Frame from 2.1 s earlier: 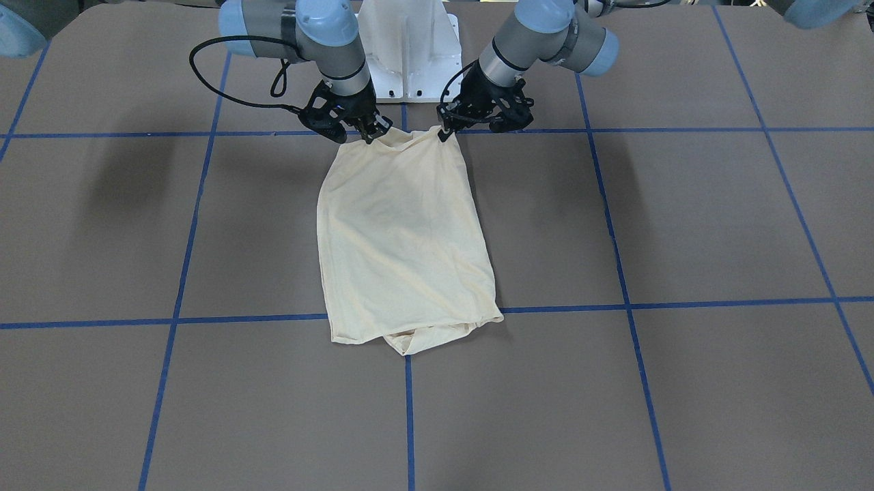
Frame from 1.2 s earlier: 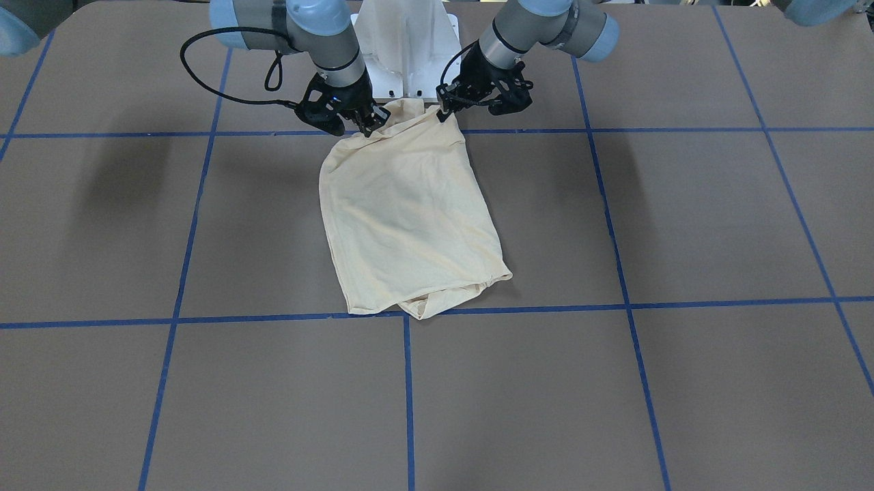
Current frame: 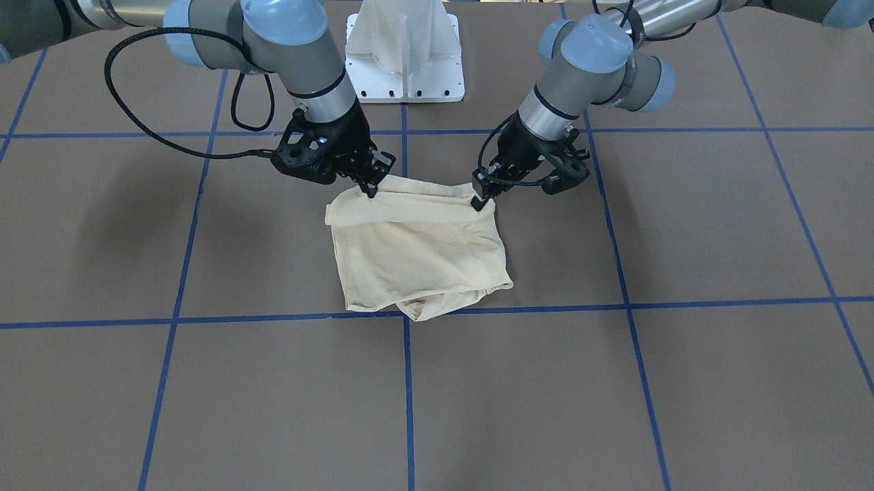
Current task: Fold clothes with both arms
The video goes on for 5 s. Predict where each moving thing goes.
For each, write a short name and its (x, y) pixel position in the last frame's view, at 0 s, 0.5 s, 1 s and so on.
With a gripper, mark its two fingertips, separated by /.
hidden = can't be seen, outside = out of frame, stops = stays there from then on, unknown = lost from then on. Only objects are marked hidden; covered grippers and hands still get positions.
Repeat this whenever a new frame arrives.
robot's left gripper: (479, 217)/(477, 217) (495, 242)/(493, 242) (491, 258)/(489, 259) (494, 260)/(487, 264) (518, 257)/(490, 272) (557, 239)/(526, 254) (588, 210)/(557, 221) (593, 207)/(563, 219) stops
robot's right gripper: (380, 206)/(379, 206) (387, 249)/(386, 248) (395, 264)/(394, 264) (398, 275)/(397, 275) (414, 285)/(383, 274) (436, 263)/(389, 253) (442, 242)/(394, 245) (444, 239)/(398, 247) (449, 258)/(404, 266) (458, 305)/(409, 313) (444, 336)/(394, 343)

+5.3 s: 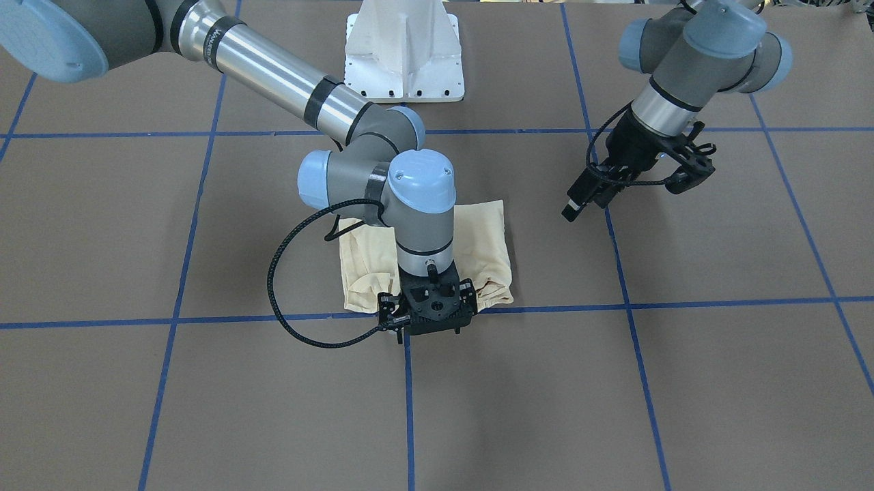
robot's left gripper: (597, 207)/(567, 219) (597, 204)/(567, 215) (596, 204)/(565, 215) (594, 202)/(564, 213) (593, 202)/(563, 213) (599, 199)/(568, 208) (667, 202)/(628, 202) (768, 227)/(724, 230) (825, 248)/(778, 255) (865, 257)/(808, 261) outside/(867, 239)
robot's right gripper: (453, 332)/(401, 341) (462, 287)/(411, 295) (447, 280)/(399, 285) (428, 295)/(380, 299) (395, 329)/(344, 333) (398, 333)/(344, 339) (345, 325)/(286, 327) (225, 316)/(161, 318) (145, 307)/(81, 306) (44, 306)/outside outside

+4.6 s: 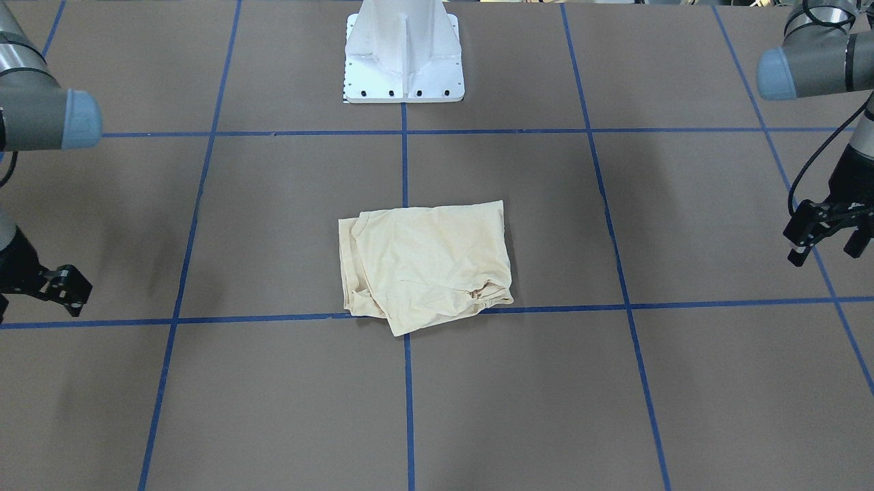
robot's left gripper: (873, 256)/(815, 259) outside outside outside outside outside outside outside stops
robot's right gripper: (30, 303)/outside outside outside outside outside outside outside outside outside stops

